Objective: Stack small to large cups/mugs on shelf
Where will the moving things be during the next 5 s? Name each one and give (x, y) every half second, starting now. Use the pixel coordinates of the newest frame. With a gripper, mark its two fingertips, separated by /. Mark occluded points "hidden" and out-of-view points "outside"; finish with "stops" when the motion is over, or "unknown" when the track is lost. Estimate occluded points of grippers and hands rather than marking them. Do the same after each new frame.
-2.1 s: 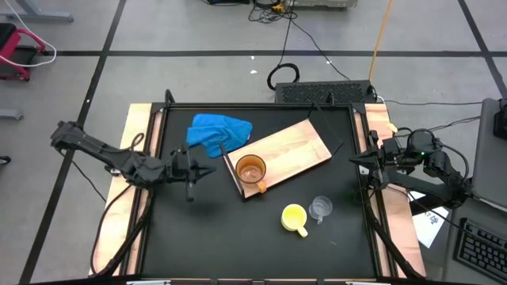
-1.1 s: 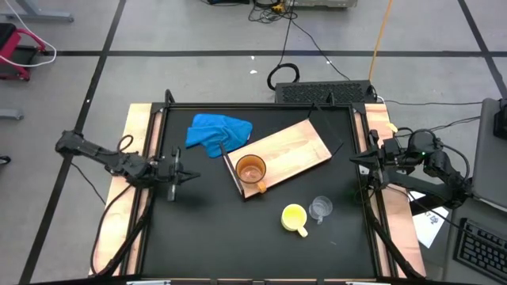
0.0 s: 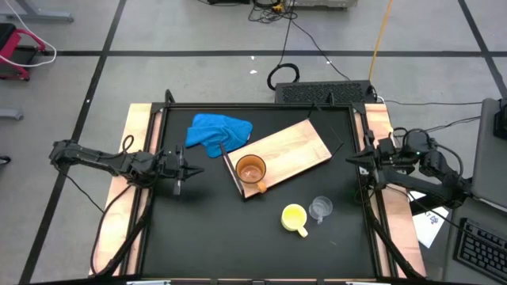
right gripper: (345, 159)/(345, 161) (335, 165)/(335, 166) (325, 169)/(325, 170) (313, 181)/(314, 182) (302, 187)/(303, 189) (292, 197)/(293, 199) (286, 192)/(286, 193) (287, 193)/(288, 194) (293, 201)/(294, 202) stops

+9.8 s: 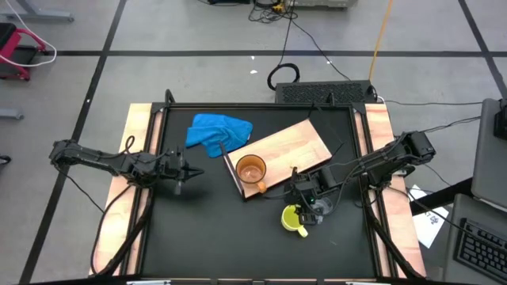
yellow mug: (295, 219) (295, 219) (297, 220) (298, 221) (298, 220) (298, 217) (297, 211) (296, 205) (295, 190) (294, 174) (293, 170)
right gripper: (292, 202)/(295, 213) (292, 202)/(295, 213) (294, 206)/(296, 211) (295, 208)/(296, 211) (296, 208)/(297, 210) (296, 204)/(297, 207) (295, 198)/(296, 200) (294, 192)/(295, 194) (294, 178)/(295, 181) (294, 162)/(295, 165) (293, 159)/(294, 161)

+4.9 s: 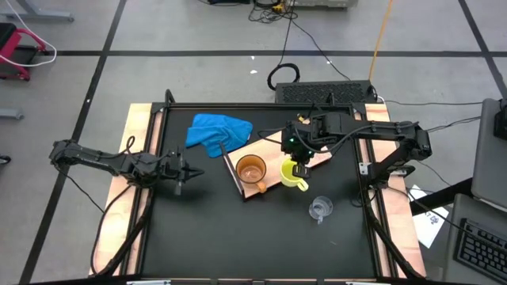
yellow mug: (293, 173) (291, 160) (286, 154) (280, 157) (279, 156) (278, 155) (277, 155) (277, 155) (277, 156) stops
right gripper: (293, 162)/(294, 164) (292, 149)/(292, 151) (288, 143)/(288, 146) (282, 146)/(282, 149) (281, 145)/(281, 147) (280, 144)/(280, 146) (280, 144)/(280, 146) (280, 144)/(280, 146) (279, 145)/(279, 148) stops

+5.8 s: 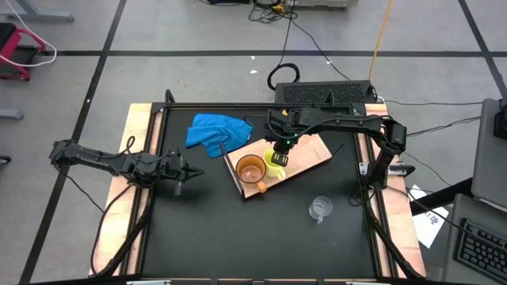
right gripper: (277, 152)/(277, 154) (276, 153)/(276, 155) (276, 152)/(276, 155) (279, 149)/(276, 156) (280, 147)/(276, 158) (280, 147)/(276, 158) (285, 146)/(281, 157) (296, 143)/(291, 154) (307, 139)/(302, 150) (314, 142)/(310, 153) (321, 146)/(318, 156)

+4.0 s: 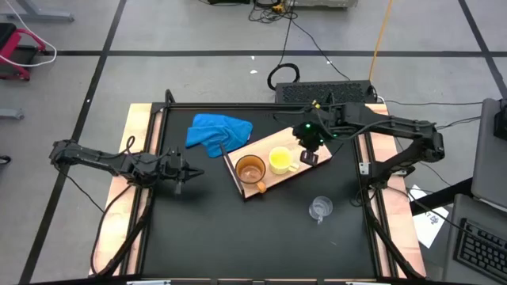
right gripper: (307, 139)/(302, 150) (314, 142)/(310, 153) (321, 146)/(318, 156) (320, 160)/(318, 168) (319, 175)/(318, 179) (316, 186)/(317, 188) (314, 192)/(315, 193) (316, 198)/(317, 199) (316, 198)/(317, 199) (319, 200)/(320, 201) (322, 199)/(322, 200)

